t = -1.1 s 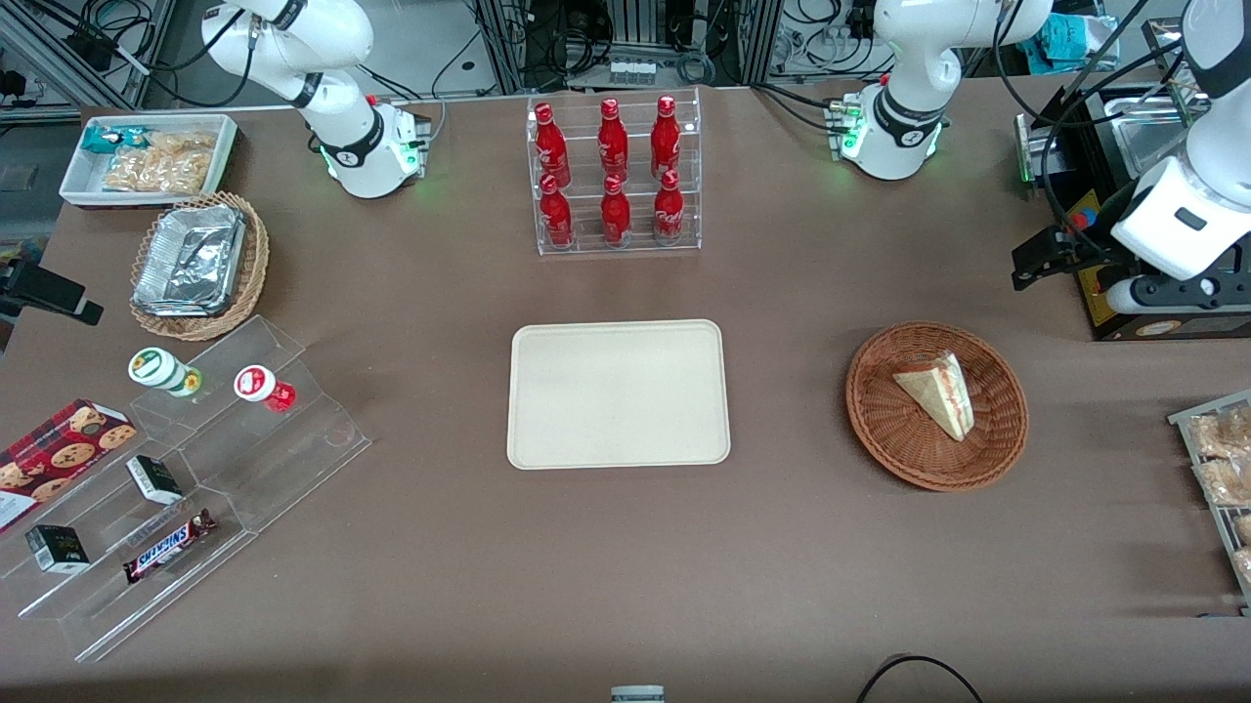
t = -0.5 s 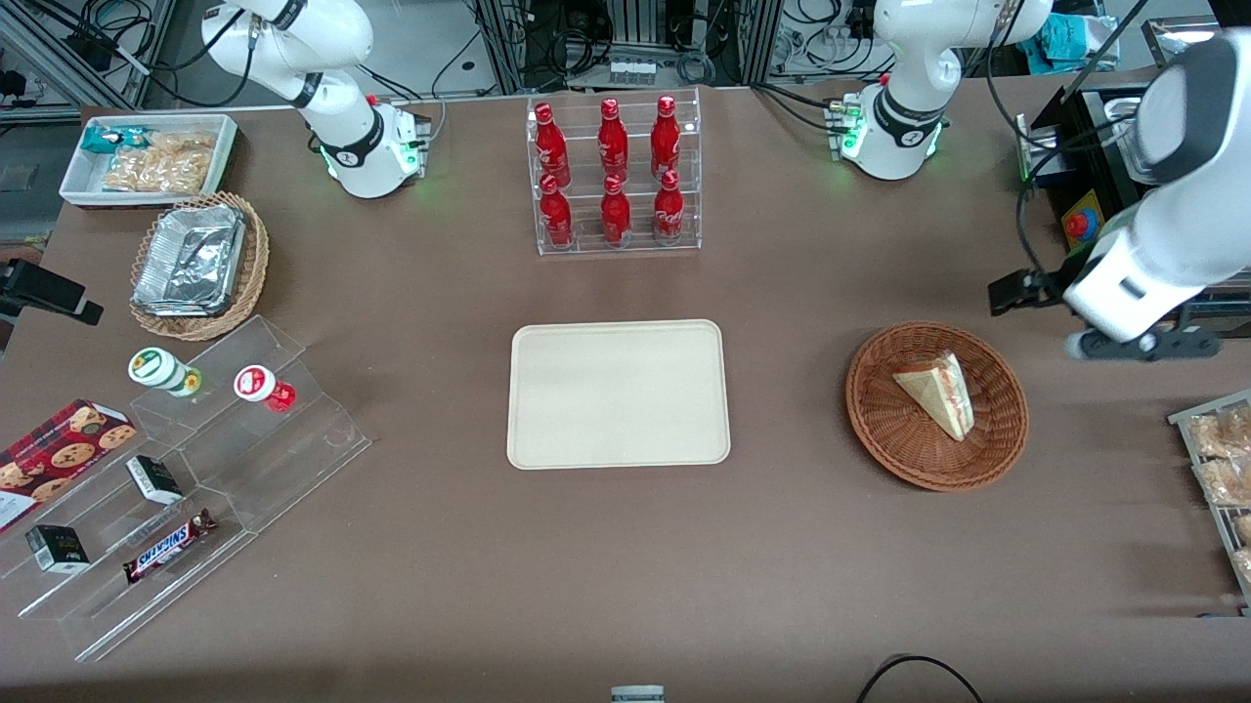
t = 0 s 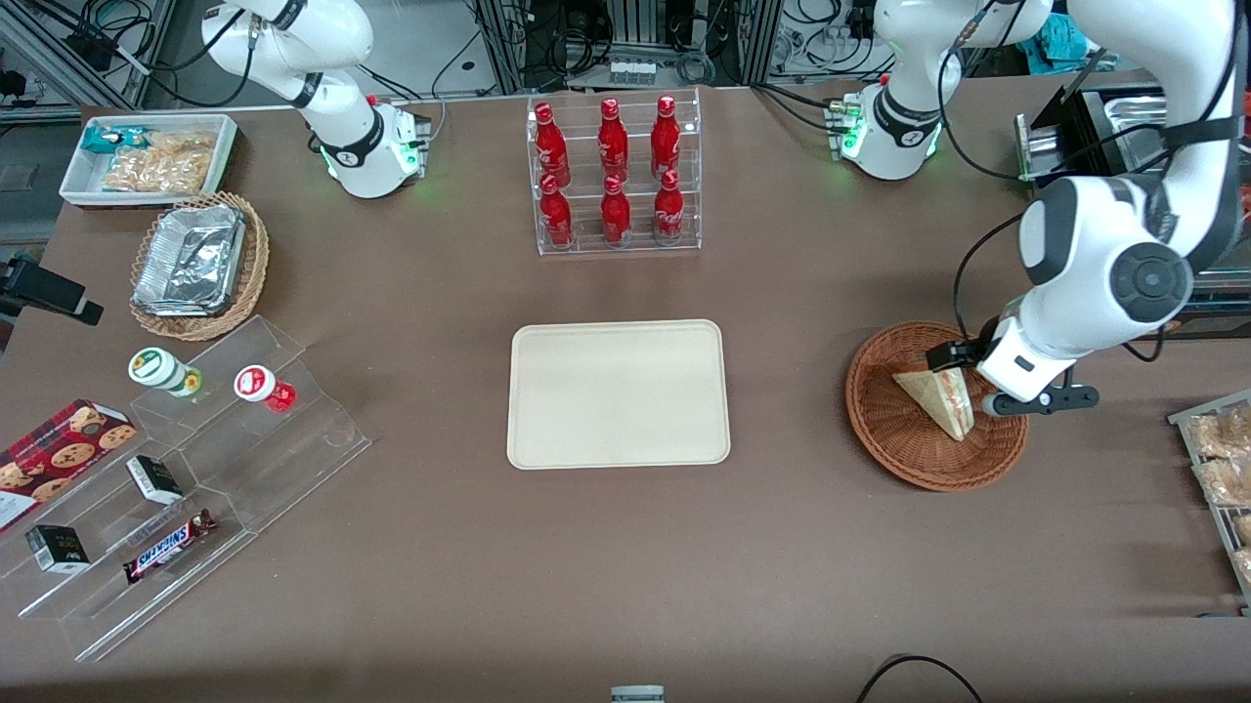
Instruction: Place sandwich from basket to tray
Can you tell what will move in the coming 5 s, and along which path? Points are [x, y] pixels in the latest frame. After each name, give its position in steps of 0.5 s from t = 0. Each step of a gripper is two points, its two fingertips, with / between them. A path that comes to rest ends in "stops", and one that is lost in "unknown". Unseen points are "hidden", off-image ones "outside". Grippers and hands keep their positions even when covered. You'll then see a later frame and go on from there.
triangular sandwich: [938, 392] [938, 392] [939, 395] [940, 397] [895, 398] [797, 398] [721, 395] [645, 393] [620, 391] stops
gripper: [937, 366]/[996, 360] [927, 380]/[974, 356] [935, 389]/[969, 355] [934, 389]/[944, 377] [917, 380]/[925, 376] [781, 387]/[790, 385] [656, 385]/[664, 383] [628, 381]/[636, 379] [605, 380]/[629, 375] [611, 386]/[665, 372] [702, 385]/[759, 365]

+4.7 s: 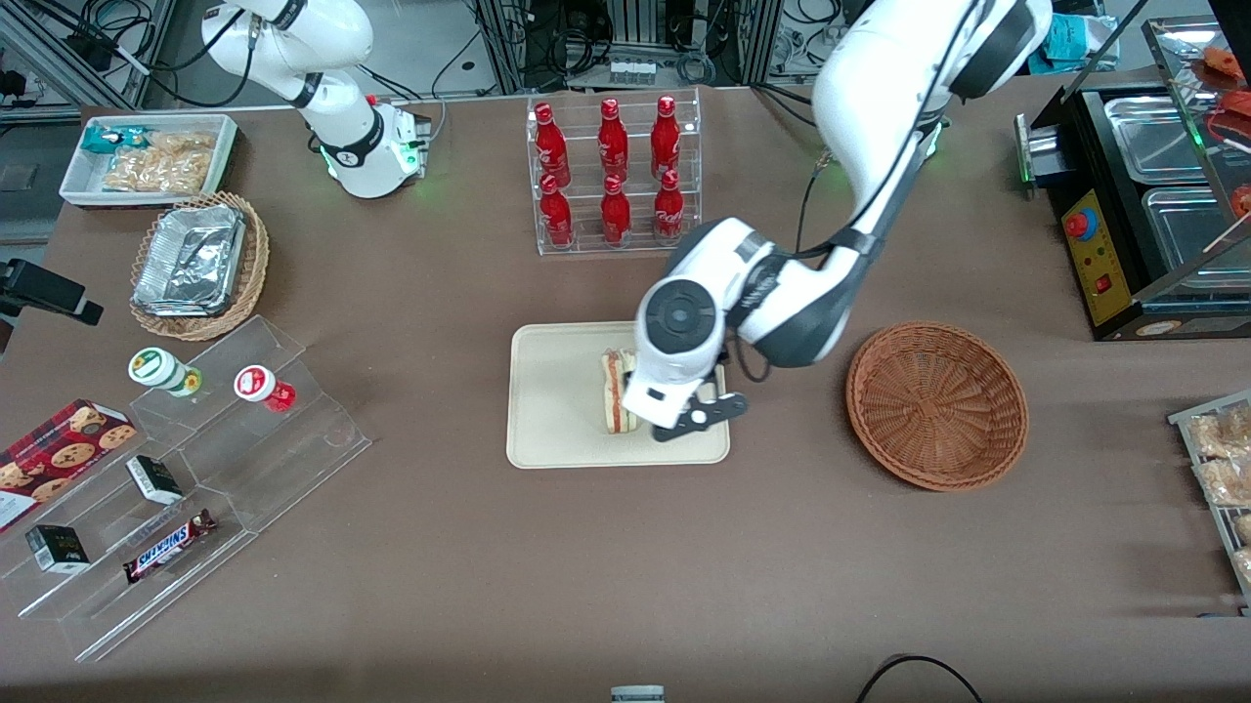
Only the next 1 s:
gripper: [646, 389]/[701, 369] [753, 372]/[812, 355] [879, 308]/[946, 299]

